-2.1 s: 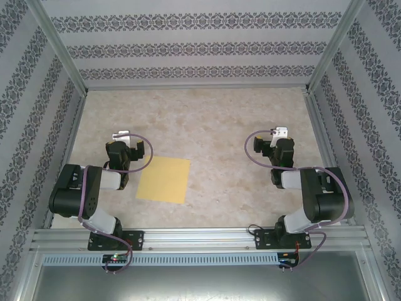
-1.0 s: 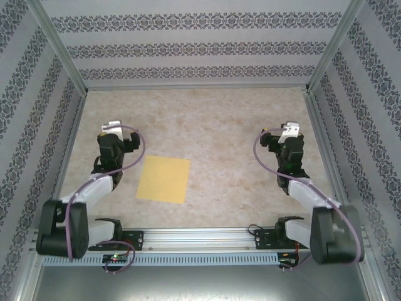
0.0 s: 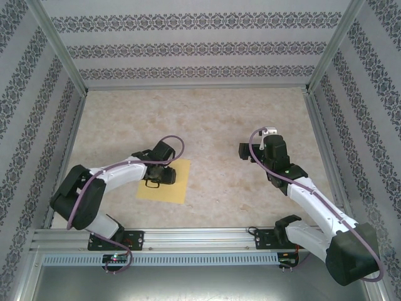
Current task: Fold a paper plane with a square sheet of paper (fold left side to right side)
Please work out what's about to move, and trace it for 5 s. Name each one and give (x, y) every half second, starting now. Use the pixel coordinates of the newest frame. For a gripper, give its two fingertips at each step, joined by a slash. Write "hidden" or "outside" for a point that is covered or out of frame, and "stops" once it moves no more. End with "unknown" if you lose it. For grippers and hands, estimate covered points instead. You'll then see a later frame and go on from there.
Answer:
yellow paper sheet: (164, 179) (182, 168) (197, 161) (200, 160) (199, 159) (199, 158) (203, 151) (210, 140) (203, 140) (204, 141) (207, 154)
robot's left gripper: (163, 178)/(172, 179) (182, 169)/(189, 170) (200, 160)/(207, 161) (184, 169)/(191, 170) (185, 171)/(188, 171) (187, 170)/(190, 170) (182, 166)/(187, 165) (161, 147)/(175, 147) (175, 133)/(182, 141) (188, 140)/(188, 141) (191, 152)/(191, 152)
robot's right gripper: (244, 145)/(266, 145) (245, 146)/(267, 146) (237, 149)/(259, 150) (213, 148)/(233, 147) (205, 149)/(224, 148) (201, 157)/(216, 155) (203, 159)/(209, 158) (209, 144)/(213, 143) (206, 149)/(208, 145) (207, 150)/(210, 143) (222, 147)/(236, 144)

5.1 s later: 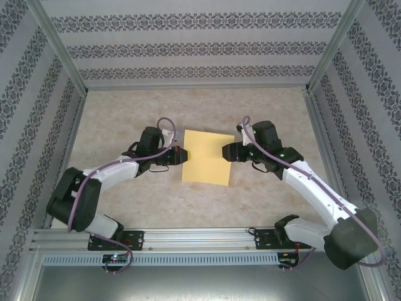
yellow paper sheet: (207, 157) (199, 165) (199, 164) (202, 164) (205, 163) stops
robot's left gripper: (190, 156)/(190, 156) (183, 164)/(184, 164) (183, 161)/(188, 160) (197, 159)/(204, 157) (200, 158)/(203, 158) (200, 158)/(203, 157) (191, 158)/(198, 157) (195, 165)/(203, 164) stops
robot's right gripper: (223, 150)/(235, 148) (218, 160)/(218, 160) (214, 166)/(214, 166) (214, 166)/(214, 166) (209, 153)/(215, 155) (207, 159)/(207, 159) (214, 161)/(214, 161) (215, 163)/(216, 163) (221, 153)/(229, 154) (228, 154)/(237, 155) (228, 153)/(237, 155)

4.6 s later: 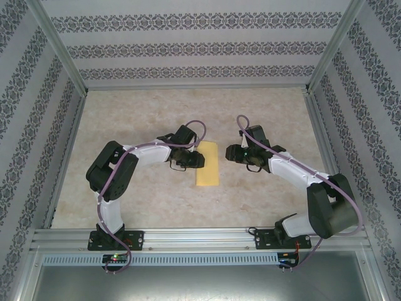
robot's right gripper: (228, 154)/(237, 155) (228, 153)/(237, 155) (227, 153)/(236, 155) (227, 154)/(236, 156) (227, 154)/(236, 156) (227, 154)/(236, 156) (226, 155)/(234, 157) (224, 156)/(233, 157) (224, 157)/(232, 158) (223, 157)/(231, 159) (217, 164)/(217, 164)

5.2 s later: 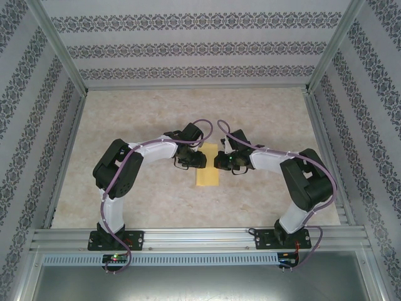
robot's left gripper: (195, 165)/(203, 166) (195, 165)/(203, 166) (196, 157)/(203, 157) (206, 165)/(210, 165) (200, 168)/(203, 168) (193, 163)/(196, 163) (201, 166)/(205, 166) (201, 166)/(205, 166) (201, 166)/(205, 166) (200, 167)/(204, 167) (198, 173)/(201, 174)
robot's right gripper: (215, 165)/(215, 165) (216, 167)/(216, 167) (216, 167)/(216, 167) (215, 167)/(215, 167) (214, 167)/(214, 167) (214, 167)/(214, 167) (214, 167)/(214, 167) (214, 156)/(214, 156) (208, 153)/(208, 153) stops

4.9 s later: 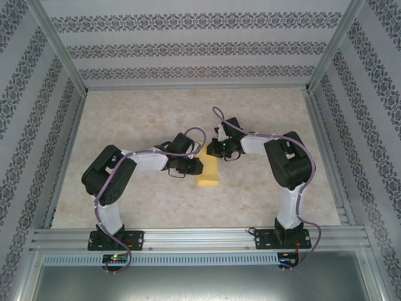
robot's left gripper: (199, 171)/(202, 171) (199, 183)/(201, 183) (200, 189)/(202, 189) (202, 174)/(204, 174) (203, 177)/(205, 177) (200, 188)/(201, 188) (205, 166)/(206, 166) (206, 171)/(207, 171) (206, 170)/(207, 171) (206, 170)/(208, 170) (204, 160)/(206, 160)
robot's right gripper: (208, 153)/(208, 153) (208, 154)/(208, 154) (208, 154)/(208, 154) (208, 154)/(208, 154) (208, 154)/(208, 154) (208, 155)/(208, 155) (208, 154)/(208, 154) (208, 154)/(208, 154) (215, 156)/(215, 157) (215, 177)/(215, 177) (216, 177)/(216, 177)

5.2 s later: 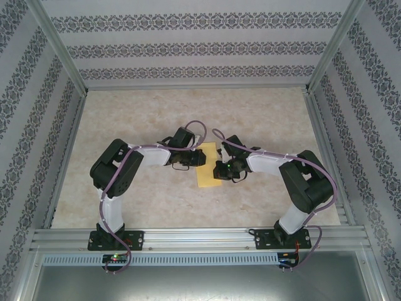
robot's left gripper: (203, 161)/(205, 161) (202, 157)/(203, 157) (193, 141)/(194, 140) (189, 139)/(192, 139) (202, 162)/(204, 162) (203, 164)/(205, 164) (201, 165)/(203, 165) (192, 152)/(194, 152) (204, 172)/(206, 171) (200, 171)/(202, 171) (197, 174)/(199, 174)
robot's right gripper: (216, 177)/(216, 177) (216, 177)/(216, 177) (216, 177)/(216, 177) (214, 176)/(217, 176) (217, 164)/(221, 165) (217, 178)/(217, 178) (217, 178)/(217, 178) (215, 174)/(218, 175) (221, 165)/(229, 168) (220, 165)/(229, 168) (221, 173)/(229, 176)

